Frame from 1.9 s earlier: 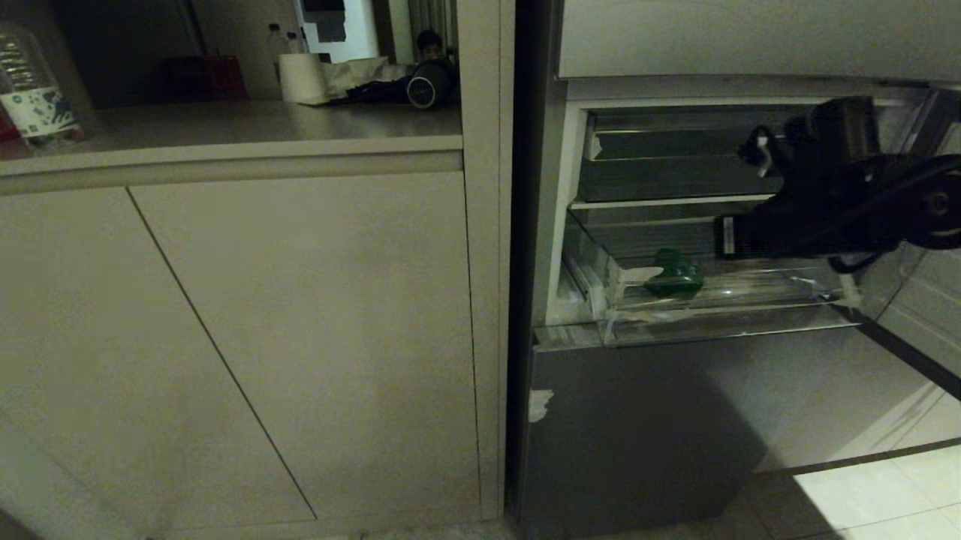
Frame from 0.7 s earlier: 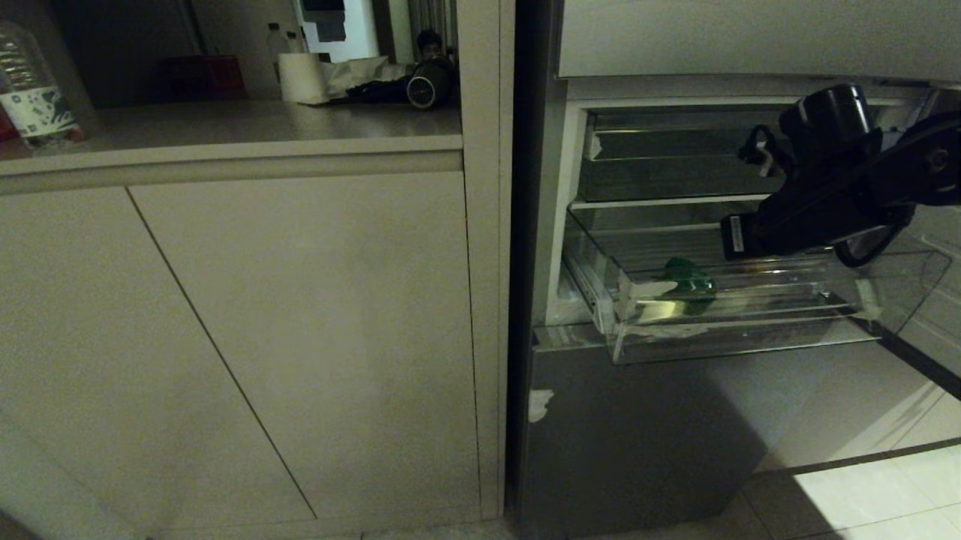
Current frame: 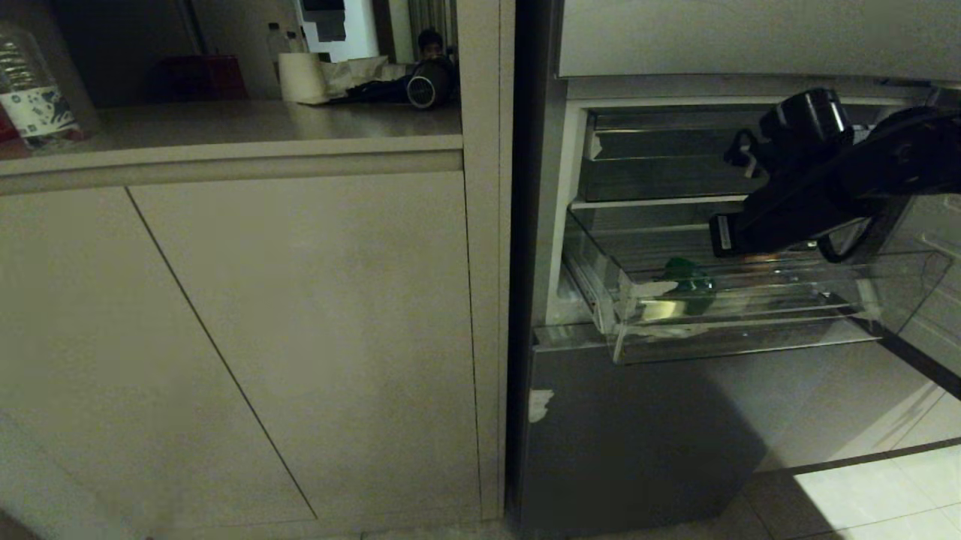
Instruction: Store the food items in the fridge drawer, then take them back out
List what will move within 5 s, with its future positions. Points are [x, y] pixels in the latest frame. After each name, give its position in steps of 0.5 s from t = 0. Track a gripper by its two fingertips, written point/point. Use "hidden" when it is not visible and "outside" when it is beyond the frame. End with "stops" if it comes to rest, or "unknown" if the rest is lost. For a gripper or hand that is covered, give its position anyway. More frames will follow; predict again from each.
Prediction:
clear plastic fridge drawer: [740, 289] [749, 298] [760, 312] stops
green bell pepper: [686, 285] [696, 294] [709, 309] [709, 309] [709, 309] [709, 309] [709, 309] [709, 309] [709, 310] [710, 310] [715, 302]
round orange-brown onion: [758, 256] [768, 262] [784, 272] stops
robot's right gripper: [717, 251]/[719, 251] [753, 270]/[754, 270] [757, 265]/[759, 265] [717, 270]/[742, 269] [686, 283]/[737, 279] [673, 289]/[731, 286] [667, 298]/[728, 294] [666, 304]/[728, 300] [669, 307]/[732, 304] [672, 311]/[731, 308] [679, 299]/[726, 297]

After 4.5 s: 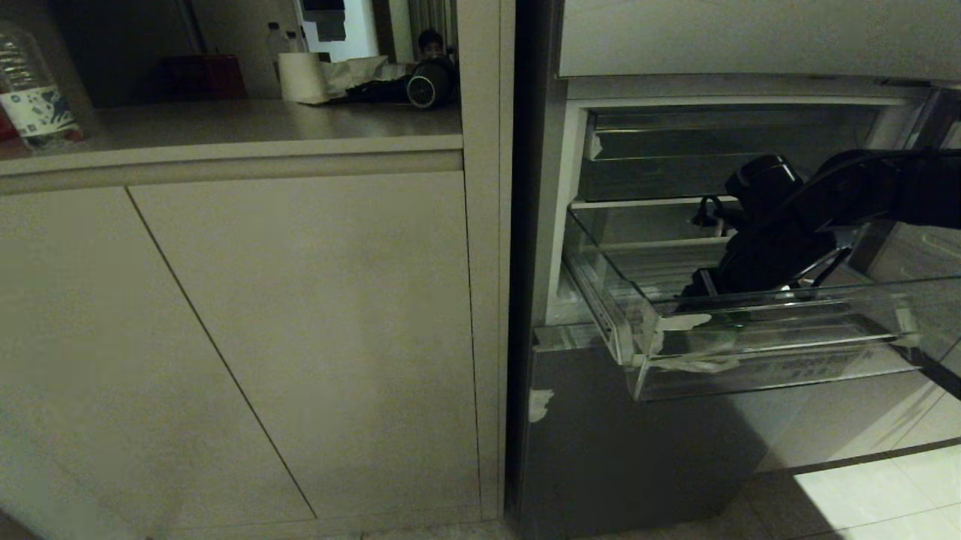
clear plastic fridge drawer: [760, 312] [760, 312] [759, 312] [751, 310] [744, 308] [614, 290] [457, 290] [346, 301] [335, 303] stops
green bell pepper: [710, 310] [717, 300] [742, 266] hidden hidden hidden hidden hidden hidden hidden hidden
round orange-brown onion: [784, 272] [784, 272] [783, 271] [774, 270] [765, 269] [648, 250] [510, 241] [414, 244] [405, 245] stops
robot's right gripper: [674, 311]/[730, 308] [680, 296]/[727, 293] [707, 255]/[759, 254] [814, 246]/[885, 244] outside outside outside outside outside outside outside

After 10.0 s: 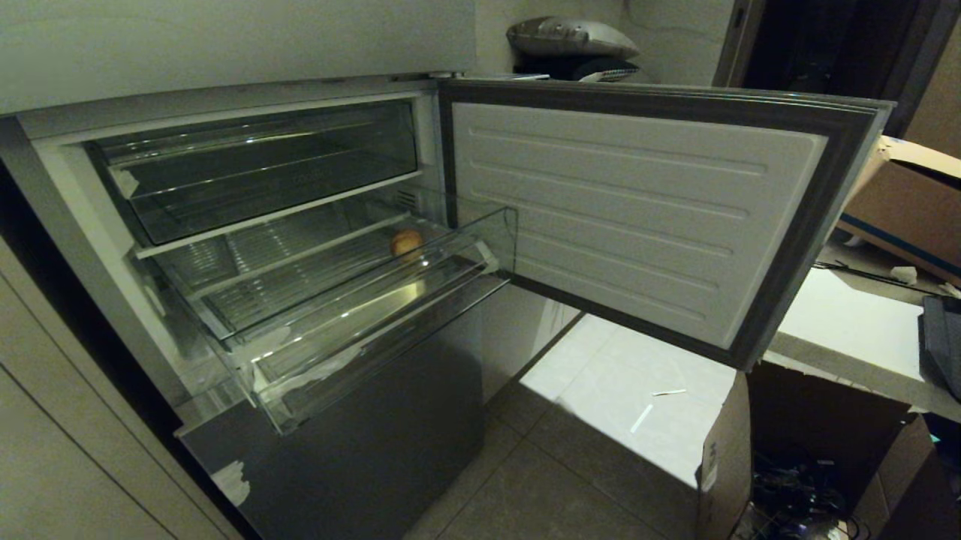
clear plastic fridge drawer: [335, 303] [335, 303] [330, 304] [458, 298] [608, 290] [647, 306] [669, 325] [690, 345] [696, 375] [690, 411] [682, 430]
round orange-brown onion: [405, 245] [405, 245] [401, 245] [513, 247] [643, 250] [681, 262] [705, 275] [727, 289] [732, 308] [722, 337] [714, 358]

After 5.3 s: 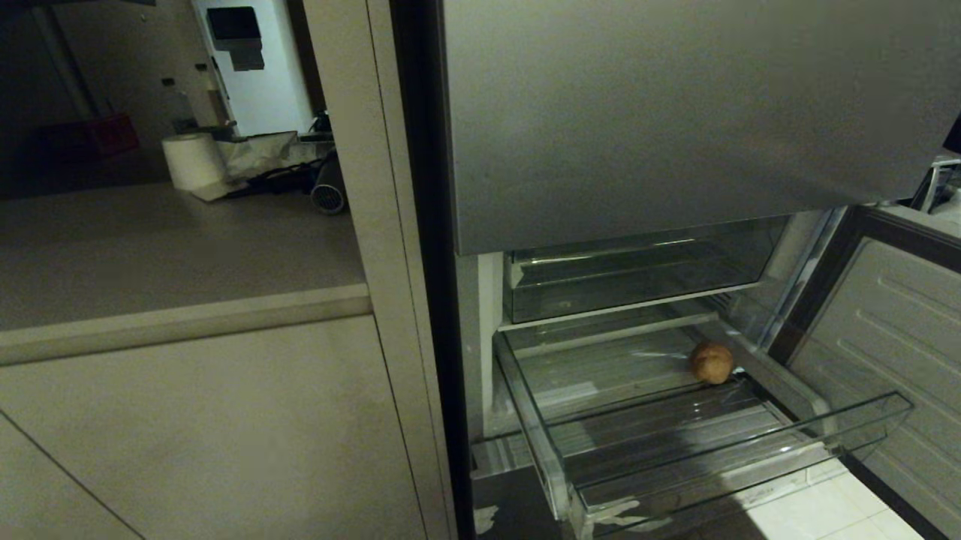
robot's right gripper: outside outside [959, 435]/outside [840, 391]/[842, 392] [775, 375]/[776, 375] [750, 369]/[751, 369] [725, 355]/[760, 363] [709, 348]/[760, 361] [698, 352]/[755, 366] [691, 354]/[748, 368] [686, 354]/[742, 368]

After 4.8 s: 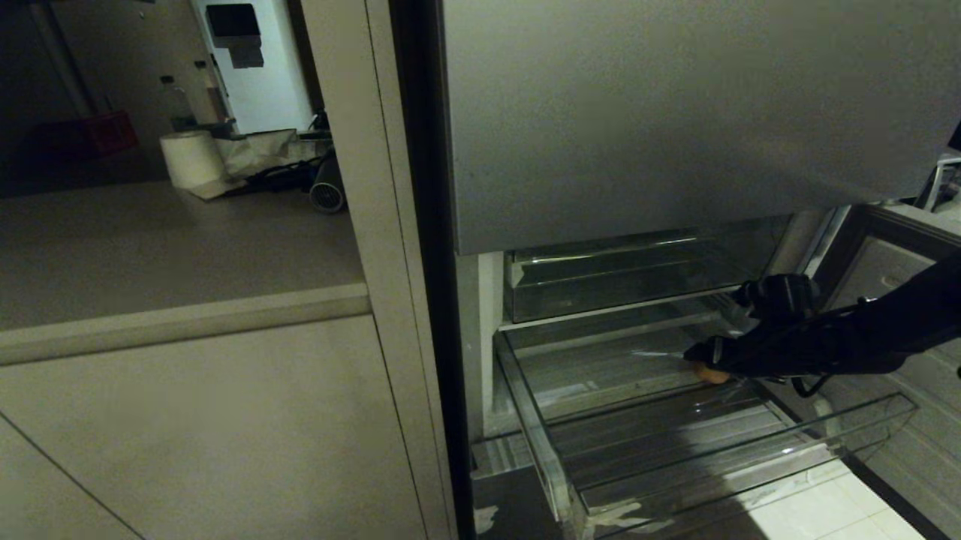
round orange-brown onion: [712, 363] [714, 363] [716, 363] [750, 360] [796, 355] [842, 350] hidden hidden hidden hidden hidden
robot's right gripper: [687, 354]/[744, 369] [683, 352]/[740, 366] [693, 354]/[728, 362] [703, 354]/[738, 363] [733, 354]/[773, 365] [796, 338]/[845, 351] outside outside outside outside outside

